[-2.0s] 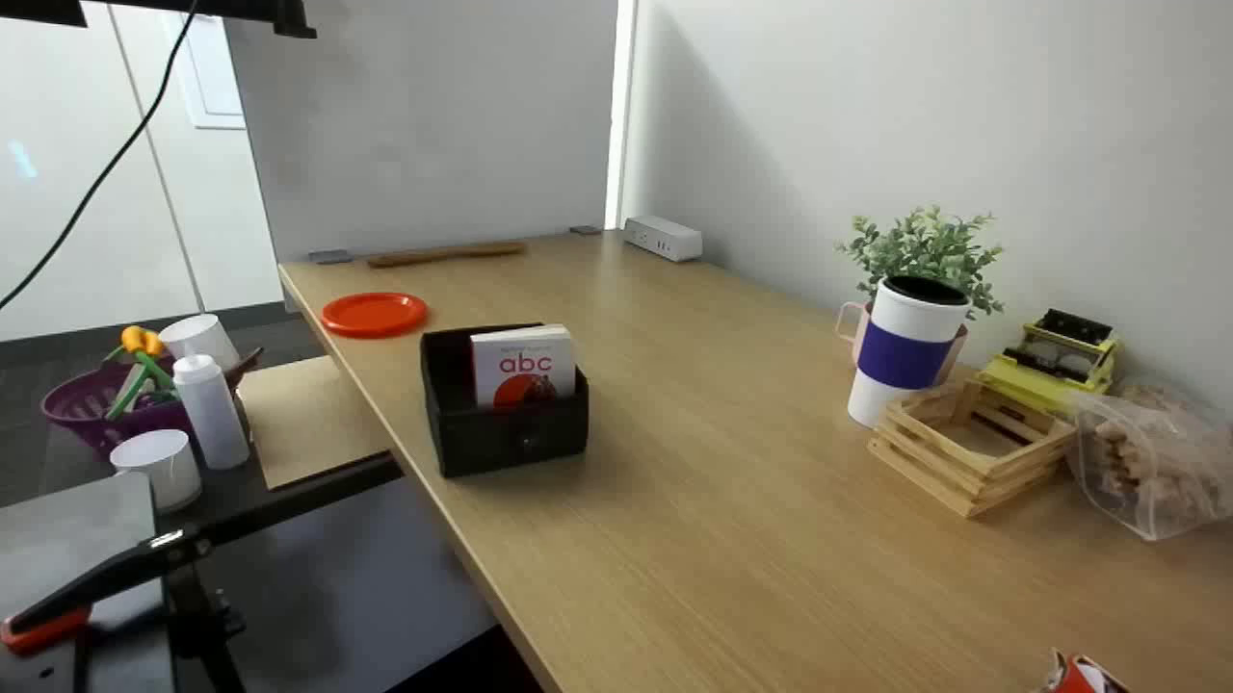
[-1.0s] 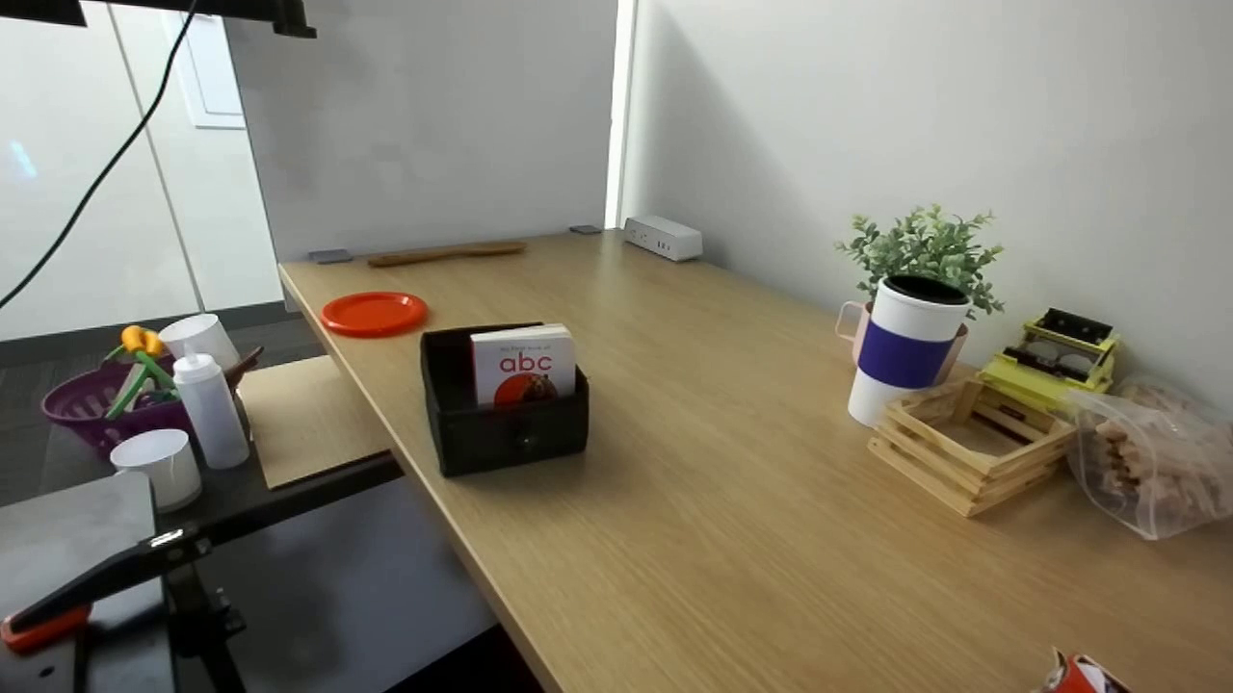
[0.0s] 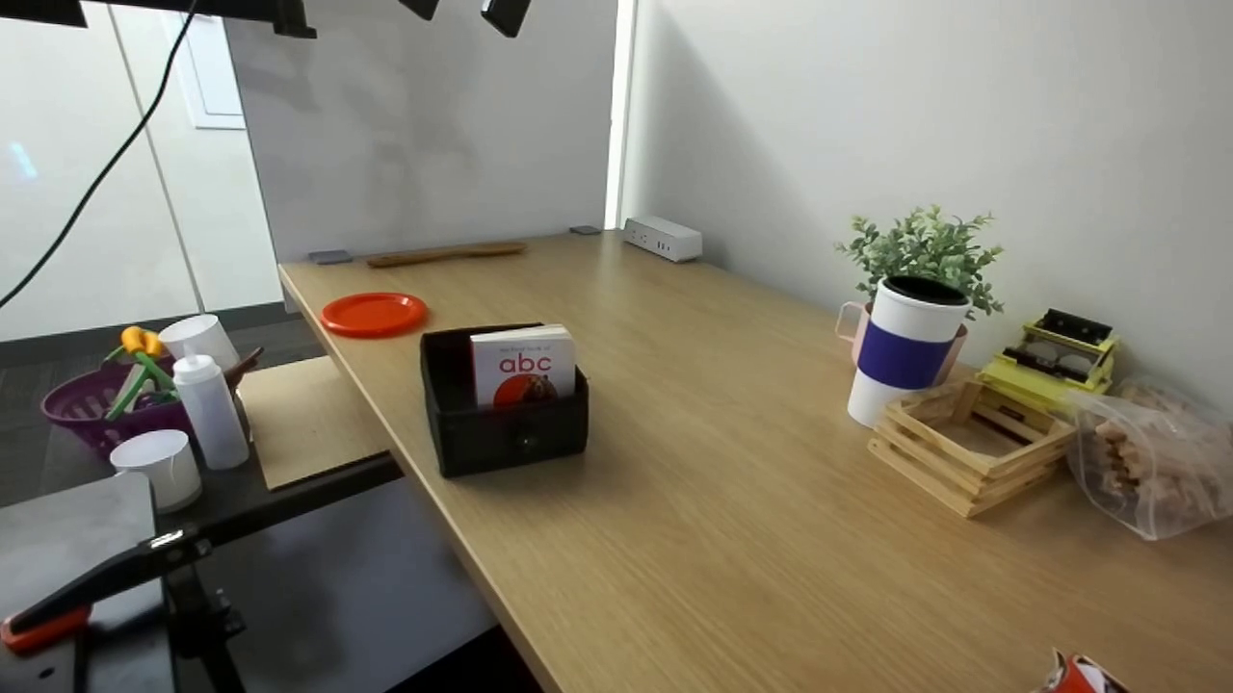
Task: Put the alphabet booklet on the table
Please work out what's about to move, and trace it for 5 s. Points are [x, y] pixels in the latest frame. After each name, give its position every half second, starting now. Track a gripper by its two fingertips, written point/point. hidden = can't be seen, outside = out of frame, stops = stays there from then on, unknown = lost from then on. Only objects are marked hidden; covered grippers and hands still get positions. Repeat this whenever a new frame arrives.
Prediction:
gripper: [501, 28]/[420, 12] [499, 79]/[460, 32] [506, 149]/[500, 102] [488, 172]/[487, 129] [518, 194]/[517, 155] [587, 263]/[576, 230] [611, 300]/[590, 264] [604, 302]/[584, 267] [581, 309]/[554, 270] [546, 318]/[524, 280] [506, 308]/[495, 273]

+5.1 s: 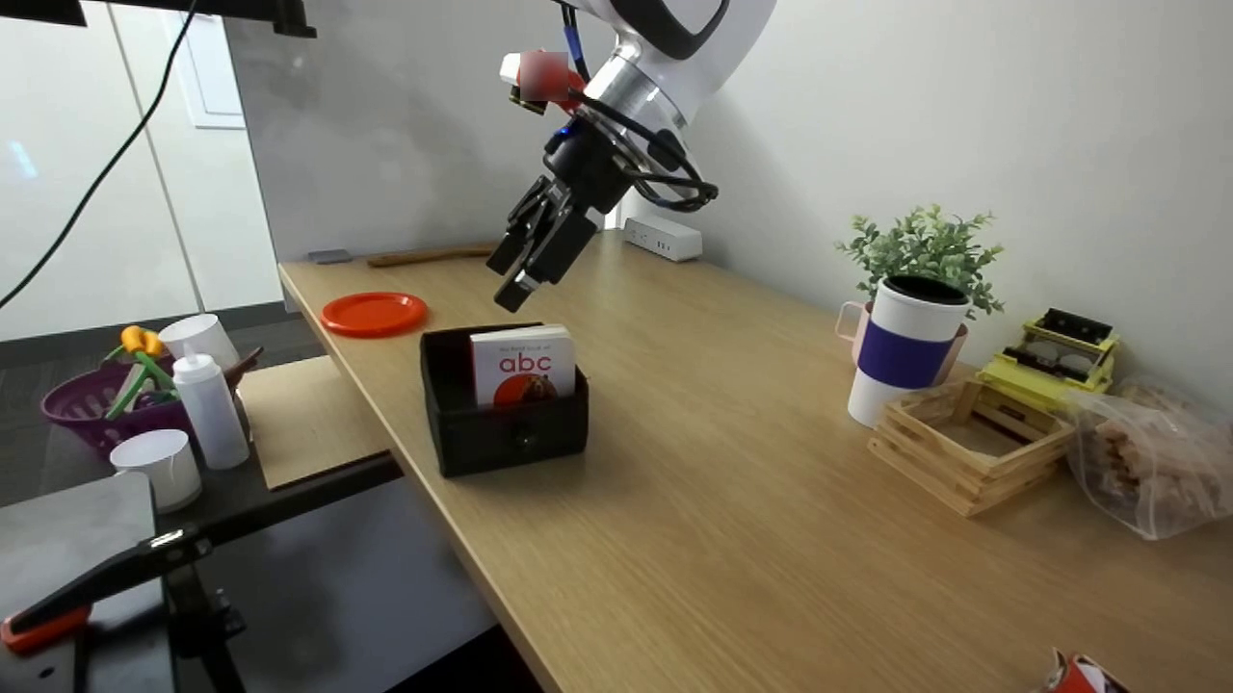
abc alphabet booklet: [524, 383] [524, 383] [524, 383] [524, 383] [521, 380] [518, 377] [505, 369] [486, 345] [477, 327] [468, 346] [489, 389]
gripper: [506, 308]/[495, 273] [503, 324]/[497, 290] [494, 368]/[496, 334] [490, 376]/[495, 347] [488, 375]/[491, 363] [489, 373]/[490, 368] [474, 367]/[477, 362] [453, 350]/[457, 347] [442, 327]/[446, 324] [428, 354]/[436, 349] [441, 405]/[446, 399]

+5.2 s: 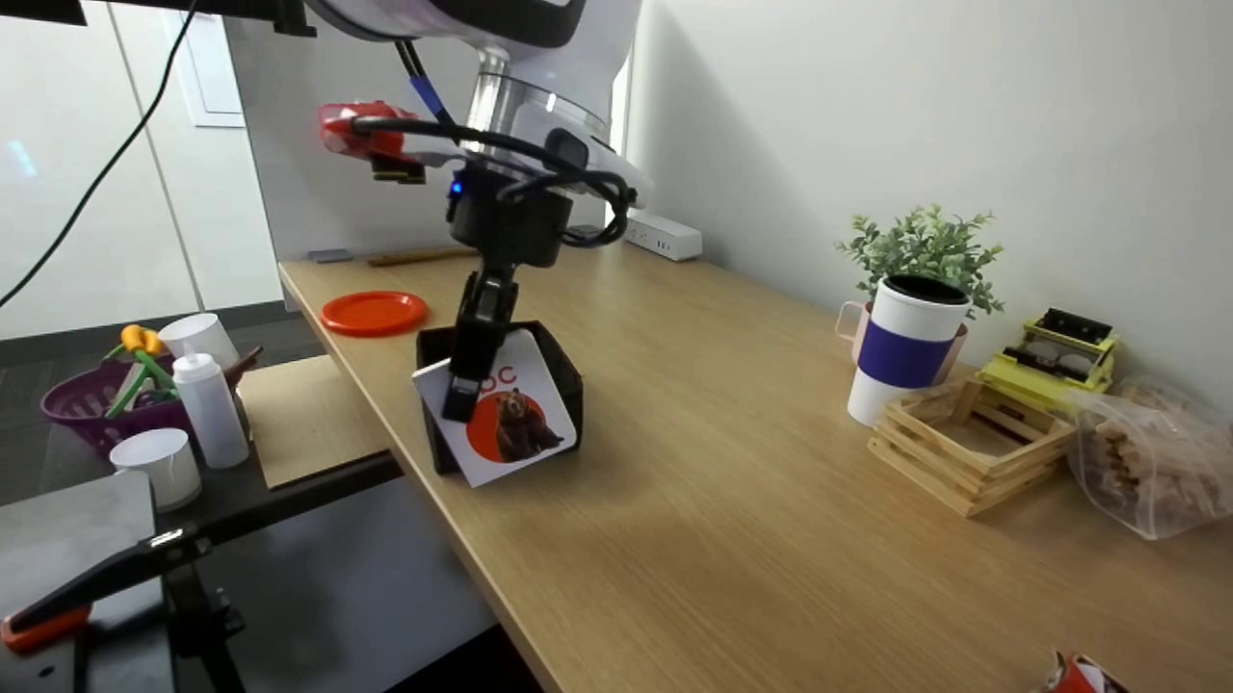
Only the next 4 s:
abc alphabet booklet: [497, 406] [529, 414] [546, 416] [548, 414] stops
black storage box: [499, 397] [498, 393] [493, 390] [485, 386] [478, 377] [476, 369] stops
gripper: [458, 418]/[460, 411] [507, 427]/[501, 421] [536, 426]/[525, 421] [536, 423]/[523, 418] [537, 427]/[488, 400] [544, 427]/[478, 384] [526, 413]/[482, 371] [462, 393]/[459, 353] [394, 393]/[421, 352]

